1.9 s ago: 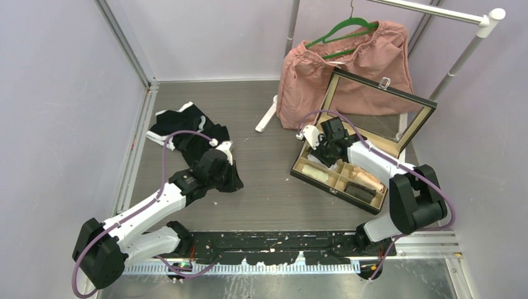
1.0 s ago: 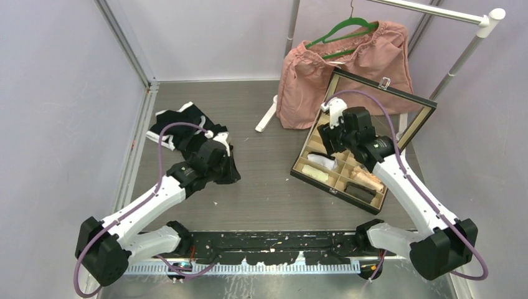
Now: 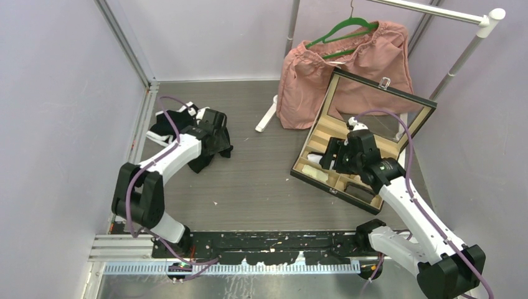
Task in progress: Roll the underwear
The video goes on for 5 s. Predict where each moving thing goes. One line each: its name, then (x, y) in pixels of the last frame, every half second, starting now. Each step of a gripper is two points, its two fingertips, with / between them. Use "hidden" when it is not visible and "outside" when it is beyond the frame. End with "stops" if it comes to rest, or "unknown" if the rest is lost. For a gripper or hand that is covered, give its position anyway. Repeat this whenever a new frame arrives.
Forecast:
plain black underwear: (206, 146) (206, 146) (239, 163) (248, 170) (248, 173) (248, 176) (252, 174) (258, 173) stops
robot's left gripper: (214, 151)/(224, 146) (220, 150)/(222, 149) (252, 173)/(253, 173) (239, 198)/(249, 197) (223, 168)/(234, 164) (232, 156)/(242, 152) (237, 153)/(238, 152) (270, 151)/(271, 151) (210, 164)/(221, 161) (216, 157)/(227, 152) (220, 151)/(234, 143)
robot's right gripper: (321, 162)/(338, 165) (321, 161)/(338, 164) (322, 162)/(337, 165) (321, 162)/(338, 165) (316, 162)/(332, 165) (315, 163)/(331, 167) (315, 164)/(331, 168) (316, 164)/(332, 167) (313, 166)/(329, 169) stops

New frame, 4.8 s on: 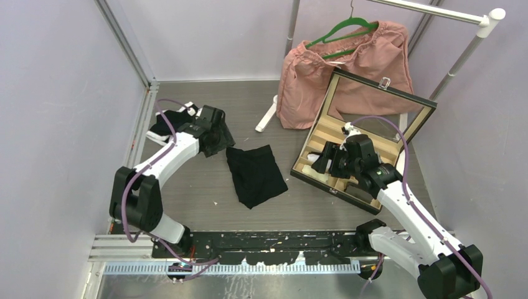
plain black underwear: (256, 175) (256, 175) (256, 175) (256, 175) (256, 175) (256, 173) (256, 171) (250, 169) (245, 171) (246, 183) (251, 194)
robot's left gripper: (217, 152)/(232, 144) (225, 151)/(231, 148) (223, 147)/(224, 147) (220, 154)/(221, 154) (220, 155)/(221, 155) (220, 155)/(221, 155) (214, 150)/(215, 150) (204, 151)/(204, 151) (196, 156)/(197, 156) (193, 161)/(194, 161) (205, 172)/(207, 171)
robot's right gripper: (313, 166)/(328, 169) (312, 168)/(327, 171) (287, 167)/(301, 166) (268, 150)/(280, 149) (265, 146)/(274, 145) (266, 149)/(267, 149) (278, 146)/(278, 146) (286, 137)/(286, 137) (292, 144)/(292, 144) (294, 155)/(294, 155) (280, 160)/(280, 160)

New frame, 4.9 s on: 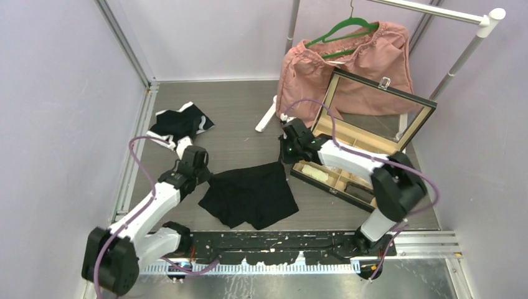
plain black underwear: (250, 195) (256, 184) (257, 182) (257, 182) (256, 181) (254, 180) (252, 179) (252, 179) (247, 178) (234, 176) (234, 176)
robot's left gripper: (205, 172)/(207, 171) (194, 153)/(204, 148) (229, 178)/(230, 177) (211, 192)/(211, 191) (203, 192)/(203, 191) (188, 192)/(189, 191) (217, 167)/(218, 167) (214, 160)/(215, 159) (209, 158)/(209, 158) (205, 147)/(205, 146) (222, 148)/(223, 147)
robot's right gripper: (280, 160)/(280, 160) (286, 144)/(286, 144) (285, 147)/(285, 147) (285, 146)/(285, 146) (286, 145)/(286, 145) (287, 146)/(287, 146) (280, 146)/(280, 146) (280, 149)/(281, 149) (280, 151)/(281, 151) (279, 164)/(282, 163) (281, 152)/(290, 152)

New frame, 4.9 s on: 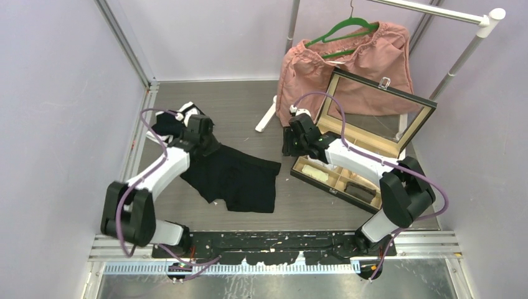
robot's left gripper: (217, 145)/(218, 145) (261, 191)/(261, 191) (272, 195)/(272, 195) (262, 200)/(263, 200) (256, 194)/(258, 195) (235, 189)/(237, 189) (221, 189)/(223, 188) (223, 185)/(228, 184) (226, 186)/(231, 185) (232, 191)/(237, 191) (255, 205)/(264, 209)
robot's right gripper: (283, 151)/(292, 150) (274, 166)/(275, 166) (275, 163)/(275, 163) (280, 161)/(286, 161) (284, 160)/(292, 160) (284, 161)/(291, 161) (279, 164)/(287, 165) (272, 175)/(279, 176) (271, 175)/(279, 176) (273, 175)/(273, 175) (271, 172)/(271, 172)

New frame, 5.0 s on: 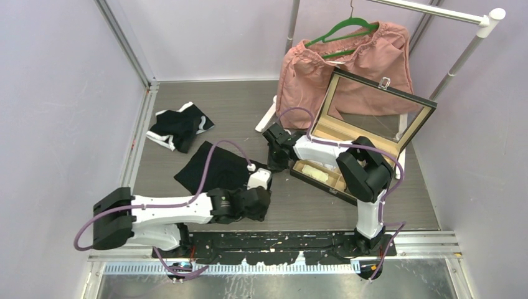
plain black underwear: (225, 180) (224, 180) (224, 180) (230, 178) (250, 181) (267, 180) (265, 176) (260, 172) (259, 172) (258, 171) (254, 172)
robot's left gripper: (257, 206)/(266, 209) (261, 207)/(269, 210) (261, 210)/(266, 212) (266, 212)/(267, 212) (288, 208)/(289, 208) (291, 204)/(292, 204) (261, 179)/(261, 179) (238, 178)/(238, 178) (234, 176)/(234, 176) (231, 179)/(231, 179) (224, 183)/(229, 182)
robot's right gripper: (271, 172)/(271, 172) (270, 171)/(270, 171) (270, 171)/(270, 171) (278, 172)/(278, 172) (293, 169)/(293, 169) (301, 162)/(302, 162) (279, 150)/(279, 150) (267, 144)/(267, 144) (263, 144)/(264, 144) (257, 142)/(260, 142) (249, 136)/(257, 139)

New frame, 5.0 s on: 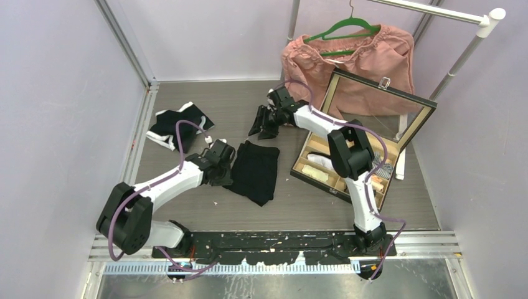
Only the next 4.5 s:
plain black underwear: (254, 172) (254, 172) (254, 172) (254, 172) (254, 172) (254, 173) (253, 173) (262, 176) (269, 178) (270, 179)
robot's right gripper: (250, 135)/(258, 138) (274, 127)/(294, 129) (270, 136)/(291, 138) (239, 136)/(254, 136) (238, 148)/(250, 147) (235, 150)/(247, 149) (237, 148)/(246, 147) (246, 151)/(250, 149) (251, 159)/(260, 153) (245, 155)/(255, 150)

